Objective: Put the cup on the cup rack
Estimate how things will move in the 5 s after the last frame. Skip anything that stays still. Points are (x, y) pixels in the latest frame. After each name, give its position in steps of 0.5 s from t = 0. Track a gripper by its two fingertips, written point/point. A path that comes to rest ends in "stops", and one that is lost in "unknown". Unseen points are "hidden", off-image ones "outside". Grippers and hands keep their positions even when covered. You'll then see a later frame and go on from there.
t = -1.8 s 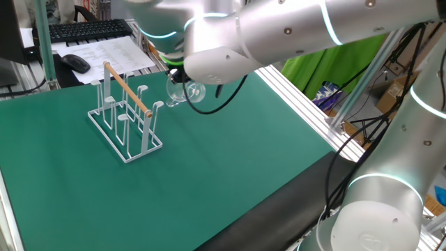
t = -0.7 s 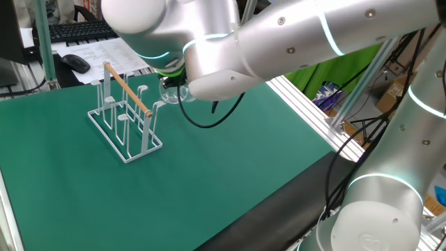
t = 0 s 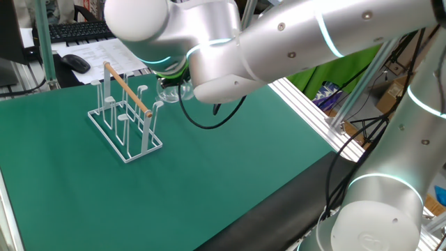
clear glass cup: (174, 89) (171, 89) (167, 90) (165, 92) (163, 93) hidden hidden (158, 98) (158, 98) (159, 98) hidden
gripper: (183, 81)/(184, 81) (180, 82)/(181, 82) (178, 82)/(179, 82) (176, 86)/(178, 86) (176, 87)/(177, 87) (175, 88)/(176, 88) (172, 91)/(174, 91) (171, 94)/(173, 94) stops

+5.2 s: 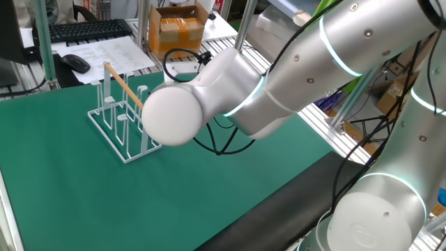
gripper: (167, 96)/(173, 95) (168, 93)/(172, 92) (171, 94)/(171, 94) (170, 100)/(170, 100) (174, 102)/(174, 102) (178, 104)/(178, 104) (184, 104)/(184, 104) (181, 103)/(185, 101) (173, 102)/(186, 95) (164, 103)/(191, 90) (162, 100)/(190, 90)

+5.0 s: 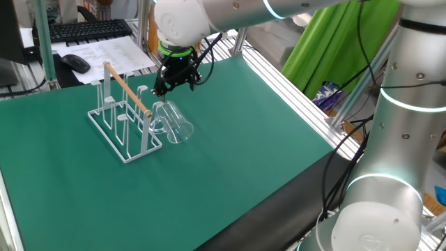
gripper: (162, 100)/(190, 90) (160, 103)/(189, 95) (159, 105)/(187, 97) (158, 110)/(186, 103) (159, 114)/(186, 108) stops

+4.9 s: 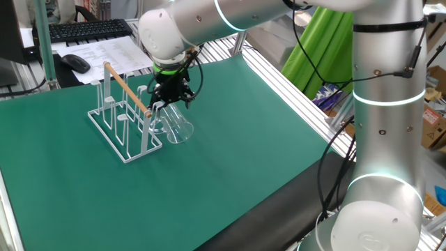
clear glass cup: (174, 123) (174, 123) (174, 123) (176, 124) (176, 125) (177, 125) (178, 124) (180, 118) (177, 110) stops
gripper: (158, 116)/(186, 108) (159, 117)/(186, 108) (162, 119)/(188, 111) (163, 125)/(189, 116) (161, 127)/(187, 119) (163, 127)/(186, 121) (166, 126)/(186, 121) (166, 118)/(187, 113) (164, 110)/(184, 105) stops

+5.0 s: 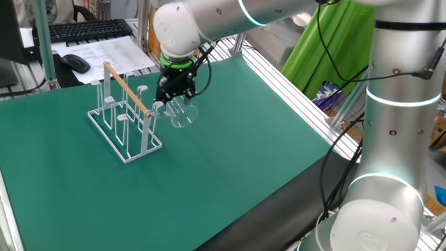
clear glass cup: (178, 111) (179, 111) (180, 111) (179, 110) (178, 109) (178, 108) (179, 106) (179, 104) (183, 98) (186, 93) (183, 89)
gripper: (164, 110)/(185, 105) (166, 111)/(186, 105) (166, 110)/(186, 105) (165, 110)/(186, 106) (165, 109)/(186, 107) (165, 109)/(187, 107) (166, 109)/(187, 107) (169, 101)/(190, 98) (174, 97)/(195, 94) (178, 88)/(198, 87) (178, 84)/(199, 87)

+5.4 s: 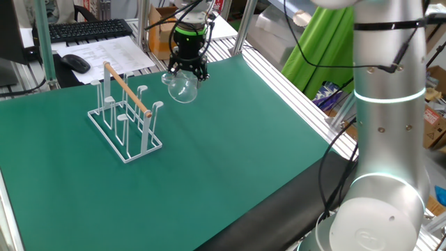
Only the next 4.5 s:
clear glass cup: (181, 86) (180, 87) (178, 88) (178, 90) (176, 93) (176, 97) (174, 100) (173, 101) stops
gripper: (176, 83)/(197, 87) (177, 82)/(197, 89) (173, 83)/(194, 89) (172, 84)/(194, 90) (172, 86)/(193, 93) (172, 90)/(193, 98) (170, 92)/(190, 101) (170, 92)/(189, 103) (168, 94)/(187, 105) (168, 95)/(187, 106)

